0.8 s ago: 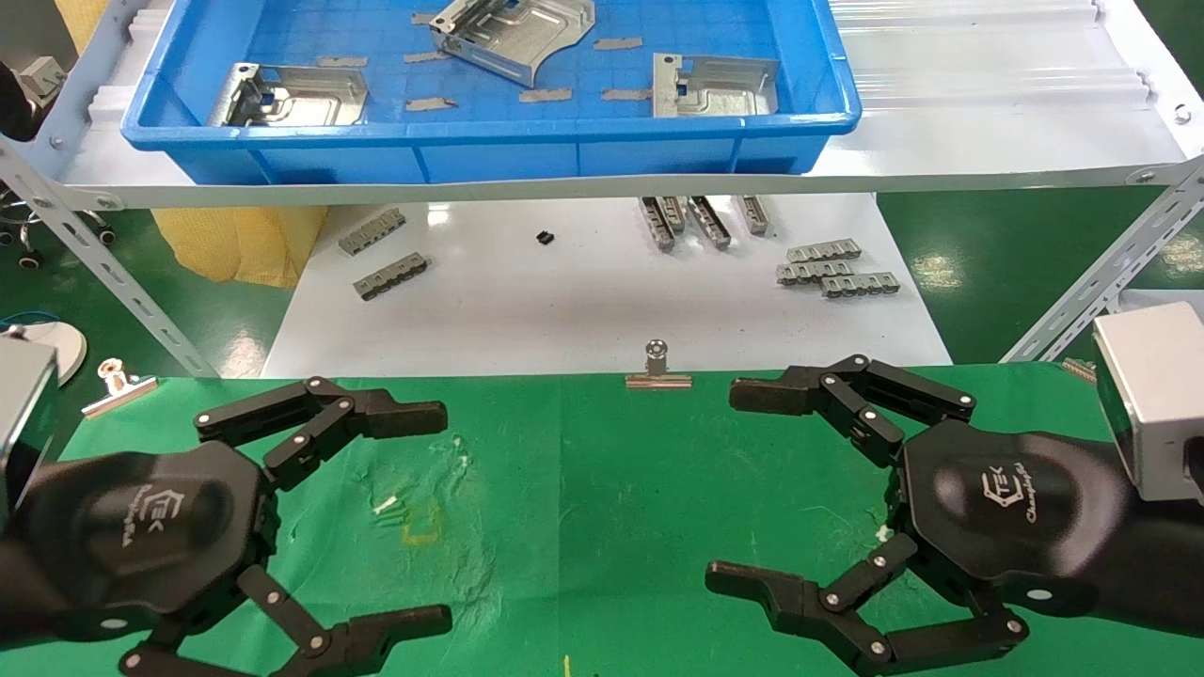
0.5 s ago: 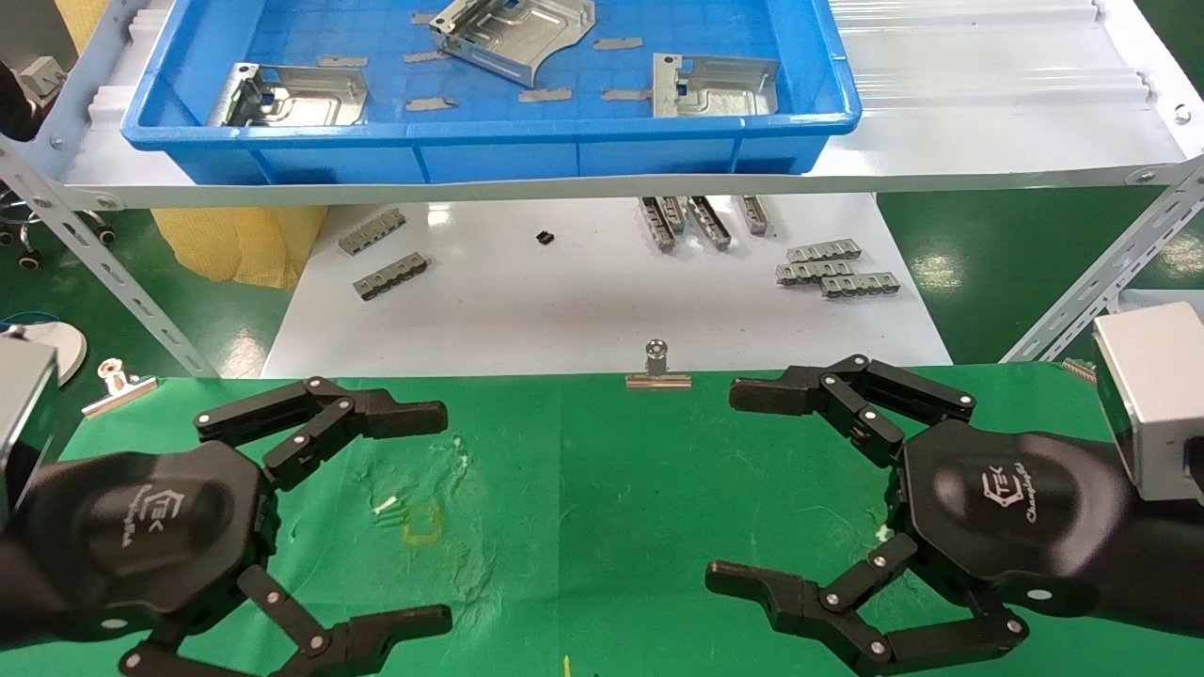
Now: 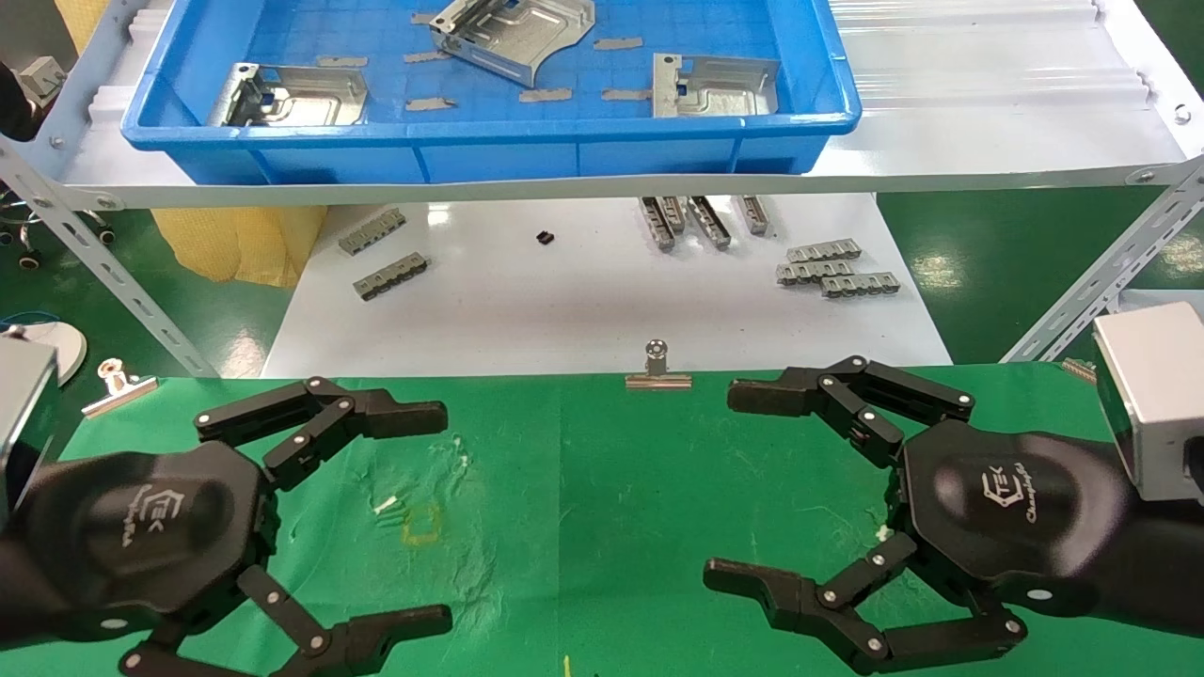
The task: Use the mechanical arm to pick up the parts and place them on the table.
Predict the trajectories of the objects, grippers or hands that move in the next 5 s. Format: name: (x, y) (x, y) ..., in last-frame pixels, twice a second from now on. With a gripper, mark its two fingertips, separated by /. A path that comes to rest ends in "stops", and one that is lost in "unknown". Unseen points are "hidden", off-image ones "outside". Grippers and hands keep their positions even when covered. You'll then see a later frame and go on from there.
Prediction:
stamped metal plate with curved cutout: (515, 28) (515, 28) (515, 28) (515, 28) (515, 28) (515, 28) (515, 28) (514, 26) (508, 15) (503, 4) (500, 59)
robot's left gripper: (445, 594)/(441, 427) (445, 594)/(441, 427) (445, 594)/(441, 427) (449, 573)/(442, 407) (486, 150)/(438, 59) outside (523, 13)/outside outside outside outside outside
robot's right gripper: (718, 575)/(728, 394) (705, 552)/(715, 407) (690, 509)/(696, 438) (688, 480)/(689, 462) (688, 476)/(688, 467) (688, 476)/(688, 467) (688, 482)/(690, 460) (692, 515)/(698, 433) (708, 557)/(717, 404) (719, 575)/(728, 394) (720, 577)/(729, 393)

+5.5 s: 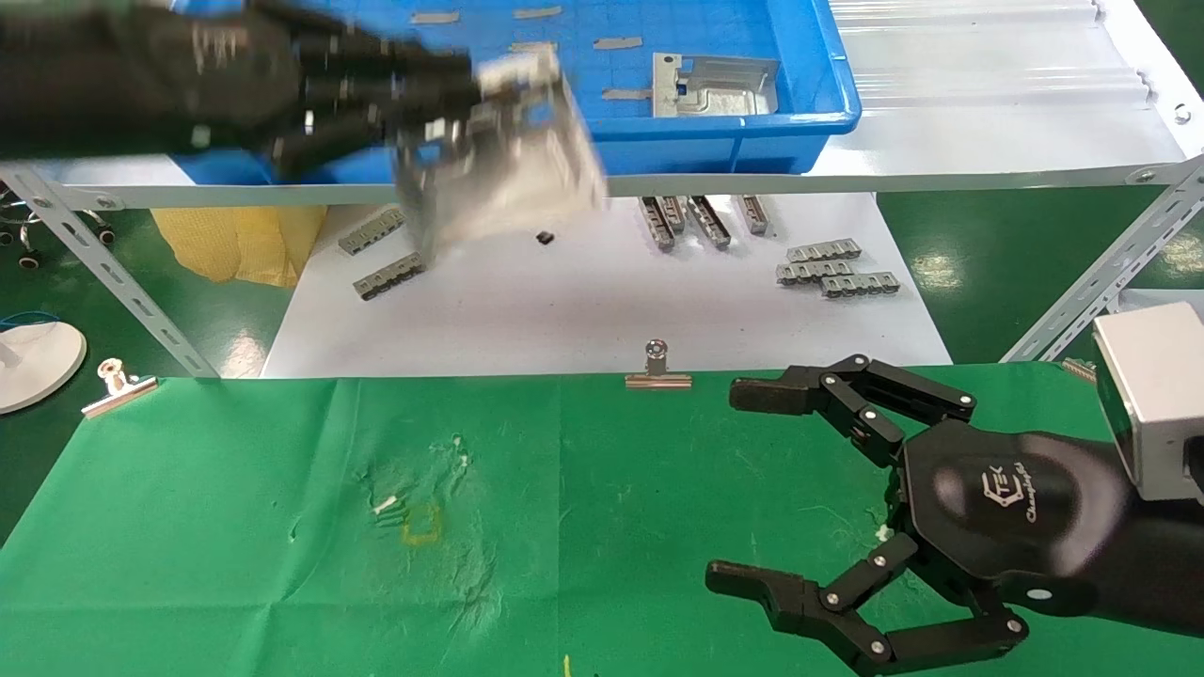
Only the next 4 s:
stamped metal plate with curved cutout: (499, 158) (459, 470) (423, 510) stops
robot's left gripper: (467, 61)/(461, 45) (454, 381)/(454, 367) (430, 452)/(431, 440) (439, 457)/(440, 439) (448, 449)/(444, 406) (451, 463)/(442, 386) (462, 460)/(446, 367) (462, 467)/(444, 362) (454, 513)/(439, 382)

